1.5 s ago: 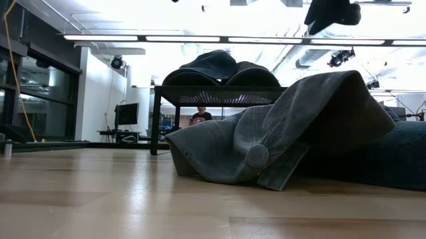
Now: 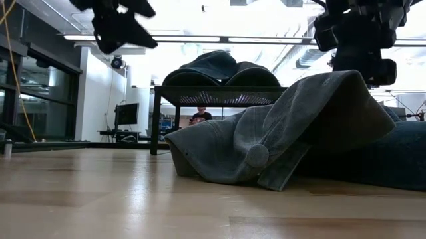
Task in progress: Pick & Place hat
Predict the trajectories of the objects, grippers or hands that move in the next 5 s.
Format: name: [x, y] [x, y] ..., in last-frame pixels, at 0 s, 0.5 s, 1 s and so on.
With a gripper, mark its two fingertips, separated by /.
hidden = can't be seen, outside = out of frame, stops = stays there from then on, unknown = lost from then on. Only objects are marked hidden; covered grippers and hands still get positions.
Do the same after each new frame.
grey baseball cap: [285, 130] [285, 130] [285, 130] [285, 130] [285, 130] [287, 124] [281, 76] [272, 20] [297, 8] [312, 2] [315, 2]
robot's left gripper: [152, 46]/[148, 17] [177, 67]/[184, 39] [191, 104]/[209, 78] [184, 138]/[207, 113] [172, 144]/[192, 121] [179, 134]/[179, 132] [215, 37]/[215, 37] outside outside outside outside
robot's right gripper: [336, 79]/[340, 91] [344, 64]/[346, 79] [358, 59]/[355, 76] [364, 58]/[359, 74] [363, 57]/[359, 75] [361, 52]/[358, 70] outside/[342, 22] outside outside outside outside

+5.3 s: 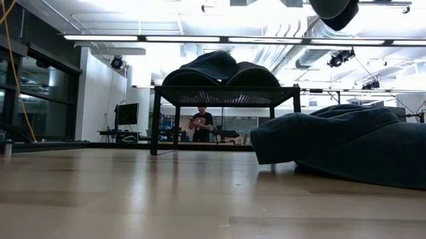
grey baseball cap: [323, 1] [280, 2] [270, 5] hidden hidden hidden hidden hidden hidden hidden [213, 1]

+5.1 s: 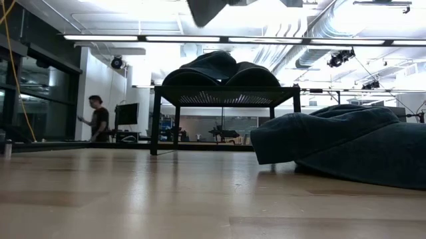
grey baseball cap: [213, 1] [209, 2] [206, 3] [205, 3] [204, 3] [214, 4] [234, 3] [239, 7] [239, 19] [244, 31] [254, 36]
robot's right gripper: outside outside outside outside outside outside outside outside outside outside [259, 3]/[260, 4]

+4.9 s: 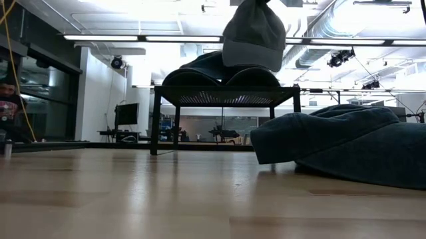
grey baseball cap: [254, 36] [255, 37] [254, 43] [253, 49] [252, 54] [250, 59] stops
robot's left gripper: outside outside outside outside outside outside outside outside outside outside [220, 43]/[224, 33]
robot's right gripper: [259, 3]/[260, 4] [259, 6]/[260, 7] [259, 9]/[260, 10] [257, 20]/[258, 20] [249, 36]/[250, 37] [244, 57]/[245, 57] [238, 74]/[239, 74] [239, 56]/[244, 59] [256, 20]/[262, 26] outside/[276, 2] outside

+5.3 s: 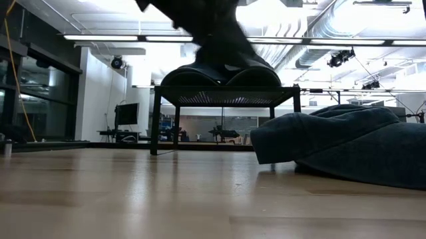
dark blue baseball cap: [353, 145] [353, 145] [353, 145] [353, 145] [353, 146] [353, 147] [324, 128] [295, 109] [266, 90] hidden hidden
robot's left gripper: [244, 65]/[251, 54] [268, 91]/[283, 73] [277, 118]/[299, 103] [274, 121]/[296, 110] [278, 137]/[303, 129] [277, 150]/[294, 148] [279, 159]/[282, 159] [271, 117]/[271, 117] [240, 31]/[240, 31] outside outside

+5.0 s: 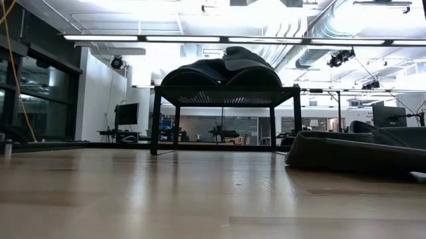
dark blue baseball cap: hidden hidden [196, 0] [194, 0] [192, 1] [201, 0] [216, 0] hidden hidden hidden hidden

